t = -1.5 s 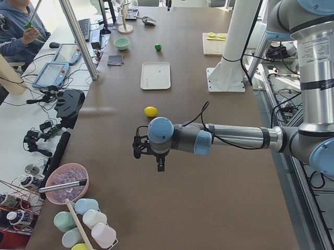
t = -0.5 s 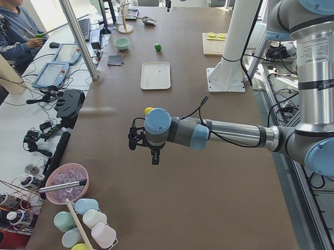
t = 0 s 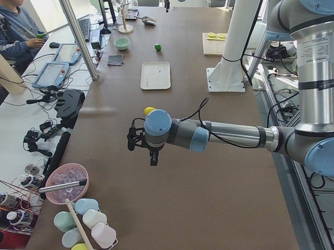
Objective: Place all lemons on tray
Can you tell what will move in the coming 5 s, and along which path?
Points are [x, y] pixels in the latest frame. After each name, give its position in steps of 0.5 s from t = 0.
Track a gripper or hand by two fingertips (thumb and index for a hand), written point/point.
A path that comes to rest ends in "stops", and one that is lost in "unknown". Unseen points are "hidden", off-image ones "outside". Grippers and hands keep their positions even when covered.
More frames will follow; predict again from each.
left gripper: [153, 166]/[154, 162] [150, 156]/[150, 153] [146, 147]/[147, 144] [144, 138]/[145, 134] [147, 127]/[148, 123] [149, 117]/[150, 112] [150, 115]/[151, 110] [150, 114]/[151, 109] [149, 112]/[150, 107] stops
right gripper: [167, 12]/[167, 11] [166, 14]/[166, 13] [164, 15]/[164, 14] [163, 18]/[163, 17] [163, 26]/[163, 24] [162, 33]/[162, 31] [162, 38]/[162, 36] [162, 42]/[162, 39] [159, 45]/[160, 42] [158, 47]/[159, 44] [157, 48]/[159, 46]
human hand on the left: [41, 39]/[45, 41] [45, 41]/[50, 42] [50, 43]/[55, 43] [53, 43]/[58, 43] [51, 42]/[56, 42] stops

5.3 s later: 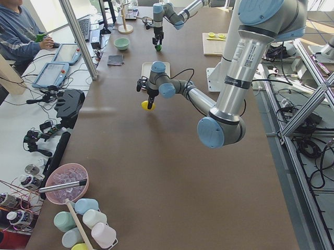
yellow lemon: [148, 105] [149, 96] [151, 88] [153, 79] stops
green lime: [158, 47] hidden hidden hidden hidden hidden hidden hidden [157, 65] stops
left gripper: [149, 109]/[150, 104] [151, 100]/[152, 95] [153, 91]/[154, 86] [155, 82]/[156, 78] [155, 84]/[156, 79] [155, 88]/[155, 83] [150, 116]/[149, 112] [145, 143]/[143, 140] [142, 163]/[140, 160] [142, 171]/[141, 168] [143, 180]/[142, 176]
right gripper: [157, 49]/[159, 46] [157, 50]/[158, 48] [156, 51]/[157, 49] [155, 53]/[157, 50] [154, 55]/[155, 52] [154, 55]/[155, 52] [159, 39]/[159, 37] [163, 23]/[163, 21] [166, 13]/[166, 11] [167, 11]/[167, 10] [168, 9]/[168, 8]
human hand on the left: [49, 41]/[54, 42] [49, 41]/[54, 42] [50, 41]/[54, 42] [50, 41]/[55, 42] [50, 41]/[55, 42] [50, 41]/[55, 42] [52, 42]/[57, 43] [53, 43]/[59, 43] [55, 41]/[61, 41] [57, 35]/[64, 35] [60, 29]/[66, 28]

